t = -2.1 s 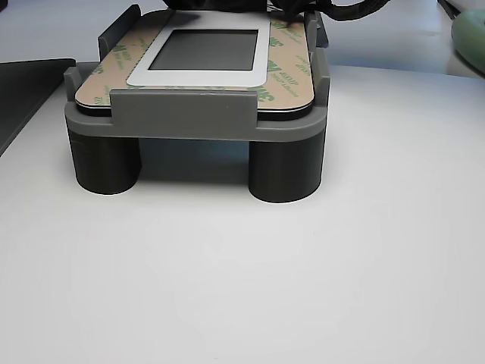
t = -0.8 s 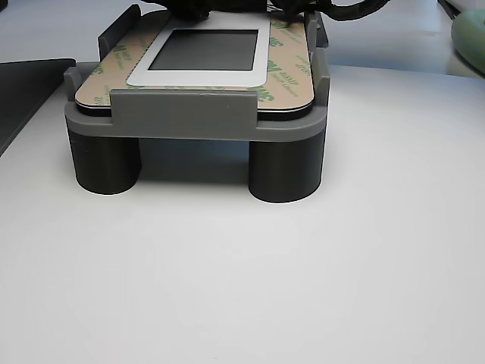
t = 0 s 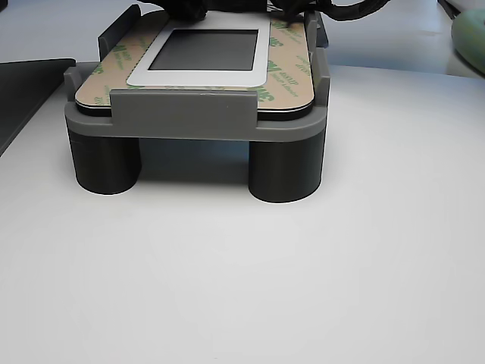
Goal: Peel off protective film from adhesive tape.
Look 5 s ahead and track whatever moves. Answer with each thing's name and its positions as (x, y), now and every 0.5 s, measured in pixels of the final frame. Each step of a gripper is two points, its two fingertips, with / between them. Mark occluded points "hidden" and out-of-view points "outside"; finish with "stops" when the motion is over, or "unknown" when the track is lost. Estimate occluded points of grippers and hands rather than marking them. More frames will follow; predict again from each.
left gripper: (183, 20)/(201, 18) (180, 20)/(199, 18) (178, 20)/(196, 18) (178, 17)/(197, 15) (177, 14)/(197, 12) (177, 12)/(196, 9) (175, 11)/(195, 9) (174, 11)/(193, 9) stops

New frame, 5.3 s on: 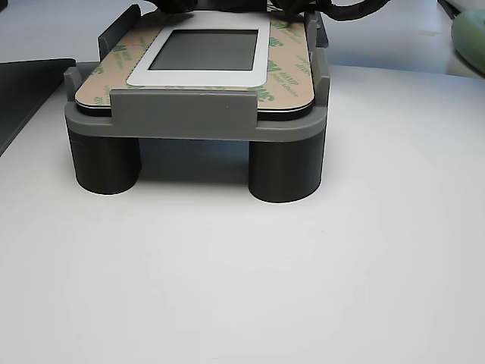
left gripper: (171, 12)/(190, 10) (169, 12)/(189, 10) (168, 12)/(188, 9) (167, 12)/(187, 9) (167, 12)/(187, 8) (167, 11)/(187, 8) (166, 11)/(186, 8) (163, 13)/(183, 10) (160, 15)/(180, 12) stops

